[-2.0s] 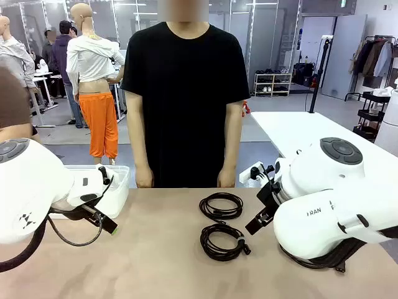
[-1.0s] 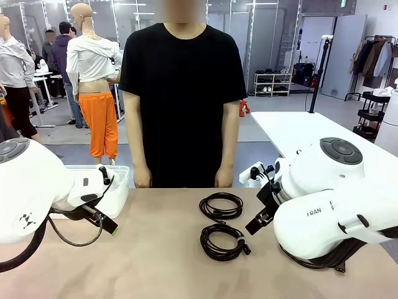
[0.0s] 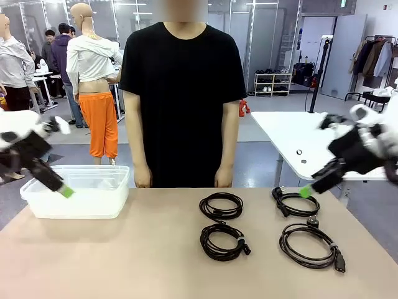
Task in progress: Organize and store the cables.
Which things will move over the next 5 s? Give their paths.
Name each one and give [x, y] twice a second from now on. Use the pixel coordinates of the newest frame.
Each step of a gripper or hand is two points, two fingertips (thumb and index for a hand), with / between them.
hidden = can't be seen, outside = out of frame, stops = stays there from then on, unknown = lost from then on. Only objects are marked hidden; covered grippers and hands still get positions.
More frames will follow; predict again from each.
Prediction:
tightly coiled black power cable: [296, 203] [296, 203] [296, 203] [296, 203] [296, 203] [290, 198] [259, 156] [243, 126] [252, 125] hidden [272, 126]
hand on the left: [150, 186]/[147, 193] [151, 186]/[147, 193] [152, 188]/[148, 195] [153, 189]/[149, 196] [172, 184]/[170, 188] [187, 184]/[184, 188] [226, 146]/[230, 153] [257, 121]/[259, 128] [280, 127]/[278, 133] [297, 146]/[297, 150] [304, 142]/[305, 146]
hand on the right: [216, 186]/[220, 192] [216, 185]/[220, 189] [223, 179]/[228, 184] [243, 167]/[251, 174] [274, 200]/[285, 201] [266, 195]/[279, 199] [249, 147]/[256, 153] [243, 114]/[248, 119] [262, 112]/[268, 117] [274, 117]/[278, 121] [281, 118]/[284, 123]
robot's left gripper: [68, 195]/[60, 182] [11, 199]/[11, 185] [1, 208]/outside stops
robot's right gripper: [316, 180]/[305, 193] [384, 184]/[379, 195] outside outside outside outside outside outside outside outside [395, 195]/[378, 202]

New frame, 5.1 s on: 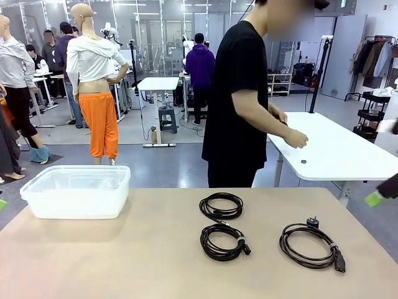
loosely coiled black power cable: [310, 245] [310, 245] [310, 245] [310, 245] [310, 245] [314, 241] [323, 229] [333, 217] [335, 217] [321, 213] [286, 198]
tightly coiled black power cable: [272, 126] [267, 127] [235, 126] [222, 125] [208, 125] [203, 124] [211, 125] [218, 126] [220, 126] [220, 128] [221, 132]
small grey cable strap: hidden [290, 116] hidden hidden hidden [206, 112] [214, 112] [222, 112] [223, 113] [222, 115] [222, 118]
hand on the left: [305, 140]/[306, 145] [283, 116]/[287, 122] [243, 118]/[246, 122] [227, 114]/[229, 119] [212, 110]/[212, 116] [205, 108]/[205, 114] [213, 110]/[213, 115] [220, 112]/[222, 116] [221, 112]/[222, 116] [221, 114]/[220, 118] [221, 116]/[217, 125]
hand on the right: [282, 118]/[285, 123] [277, 115]/[281, 121] [244, 118]/[241, 131] [231, 118]/[228, 130] [218, 117]/[216, 128] [212, 116]/[211, 126] [218, 113]/[219, 123] [223, 111]/[227, 120] [225, 112]/[228, 120] [224, 113]/[227, 121] [223, 115]/[226, 122]
robot's right gripper: [387, 198]/[367, 204] [367, 223]/[339, 224] [350, 237]/[321, 236] [354, 245]/[324, 245] [340, 249]/[333, 249] [337, 249]/[336, 249] [341, 245]/[336, 244] [358, 213]/[352, 213] [360, 212]/[353, 212] [359, 213]/[353, 212] [318, 191]/[312, 190]

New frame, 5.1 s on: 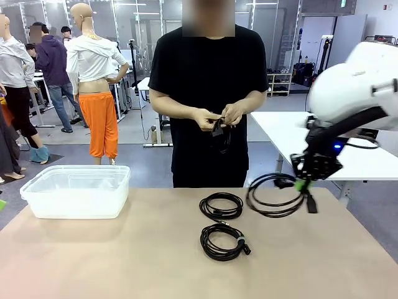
loosely coiled black power cable: [279, 195] [222, 213] [174, 233] [156, 249] [152, 260] stops
tightly coiled black power cable: [221, 133] hidden hidden hidden [222, 123] [225, 123] [222, 122] [221, 123] stops
small grey cable strap: [222, 119] hidden hidden hidden [224, 112] [224, 112] [222, 111] [222, 111] [222, 111] [221, 113] [221, 114]
hand on the left: [221, 116]/[216, 126] [220, 115]/[215, 124] [218, 113]/[216, 121] [220, 110]/[219, 116] [222, 110]/[221, 114] [220, 111]/[218, 114] [218, 113]/[223, 117] stops
hand on the right: [223, 115]/[226, 122] outside [227, 104]/[229, 111] [227, 107]/[229, 114] [227, 110]/[229, 116] [226, 108]/[228, 113] [222, 111]/[224, 116] stops
robot's right gripper: [306, 189]/[300, 188] [249, 202]/[243, 201] [193, 227]/[187, 226] [174, 252]/[168, 251] [186, 255]/[159, 251] [195, 243]/[168, 239] [255, 218]/[230, 216] [325, 208]/[305, 210] [372, 206]/[358, 209] [392, 206]/[380, 213] [393, 208]/[382, 215]

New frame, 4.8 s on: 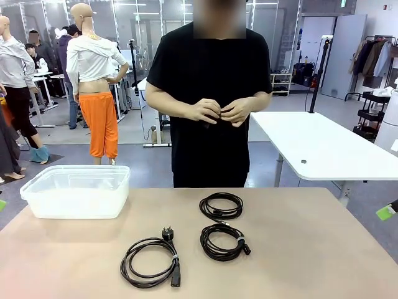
tightly coiled black power cable: [218, 124] [220, 125] [224, 125] [229, 126] [234, 130] [245, 141] [250, 141] [254, 148] [272, 156] [296, 193] [305, 236]
small grey cable strap: [220, 114] [223, 115] [227, 116] [231, 117] [234, 122] [238, 137] [244, 135] [247, 141] [259, 149] [280, 188] [285, 235]
hand on the left: [217, 113]/[221, 113] [220, 115]/[224, 115] [224, 115]/[227, 118] [228, 115]/[230, 121] [233, 120]/[232, 127] [238, 133]/[234, 141] [248, 130]/[245, 141] [248, 137]/[246, 146] [248, 143]/[246, 154] [221, 148]/[219, 156] [183, 150]/[179, 155]
hand on the right: [221, 110]/[221, 115] [223, 112]/[225, 116] [228, 113]/[229, 118] [233, 115]/[232, 119] [240, 120]/[237, 126] [250, 133]/[247, 144] [259, 138]/[255, 147] [261, 145]/[254, 154] [288, 157]/[278, 161] [316, 197]/[312, 198] [321, 236]/[335, 239]
robot's left gripper: [2, 208]/outside [2, 208]/outside [39, 205]/[33, 193] [90, 210]/[76, 196] [128, 233]/[107, 216] [127, 231]/[107, 215] [136, 240]/[111, 228] [175, 252]/[141, 247] [185, 256]/[153, 254] [190, 260]/[159, 259] [183, 262]/[164, 262]

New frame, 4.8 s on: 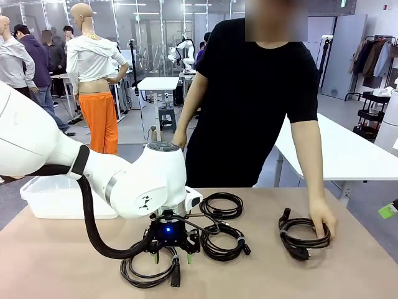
loosely coiled black power cable: [152, 260] [152, 261] [152, 261] [151, 247] [145, 233] [140, 229] [127, 210] [95, 178] [74, 166] [73, 171] [73, 179]
tightly coiled black power cable: [303, 234] [307, 239] [310, 242] stops
thin coiled black cable: [221, 207] [221, 207] [221, 207] [221, 207] [221, 207] [221, 207] [221, 207] [221, 207] [221, 207] [226, 206] [226, 198]
small grey cable strap: [283, 232] [287, 238] [290, 243] stops
hand on the left: [182, 149]/[178, 154] [185, 151]/[181, 156] [186, 149]/[182, 156] outside [187, 186]/[183, 192] outside [178, 186]/[173, 192] [190, 186]/[186, 192] [207, 192]/[196, 198] [215, 202]/[204, 209] [215, 195]/[212, 204]
hand on the right: [321, 237]/[331, 238] [322, 235]/[339, 242] [325, 232]/[347, 242] [277, 192]/[285, 198] [251, 170]/[254, 174] [243, 170]/[246, 175] [245, 174]/[248, 180] [253, 179]/[255, 184] [264, 181]/[265, 186] [270, 177]/[269, 183] [255, 176]/[253, 183]
robot's left gripper: [189, 261]/[160, 260] [181, 260]/[172, 260] [179, 261]/[173, 261] [180, 251]/[175, 251] [169, 220]/[163, 219] [168, 223]/[162, 222] [160, 209]/[154, 209] [118, 165]/[113, 165] [93, 159]/[89, 158] [93, 166]/[89, 165] [94, 177]/[89, 176]

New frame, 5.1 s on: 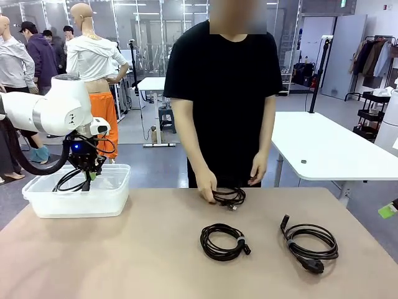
loosely coiled black power cable: [73, 181] [85, 196] stops
thin coiled black cable: [226, 196] [228, 178] [229, 155] [231, 139] [235, 134] [239, 131] [241, 123] [241, 117] [241, 125] [240, 122] [238, 115]
hand on the left: [215, 192]/[213, 202] [215, 179]/[215, 189] [224, 159]/[221, 166] [232, 142]/[228, 147] [237, 130]/[235, 136] [240, 122]/[241, 128] [242, 111]/[244, 116] [243, 104]/[245, 112] [243, 116]/[244, 124] [239, 113]/[241, 118] [238, 105]/[242, 110]
hand on the right: [252, 176]/[249, 184] [236, 164]/[226, 172] [233, 143]/[230, 152] [233, 128]/[235, 138] [239, 124]/[240, 130] [244, 120]/[244, 124] [246, 111]/[246, 116] [248, 106]/[248, 112] [247, 116]/[250, 121] [246, 111]/[247, 117] [243, 104]/[244, 109]
robot's left gripper: [94, 178]/[87, 177] [101, 173]/[79, 170] [102, 172]/[79, 169] [102, 173]/[79, 170] [102, 173]/[79, 170] [102, 168]/[78, 164] [76, 153]/[56, 150] [27, 186]/[16, 179] [4, 214]/outside outside outside

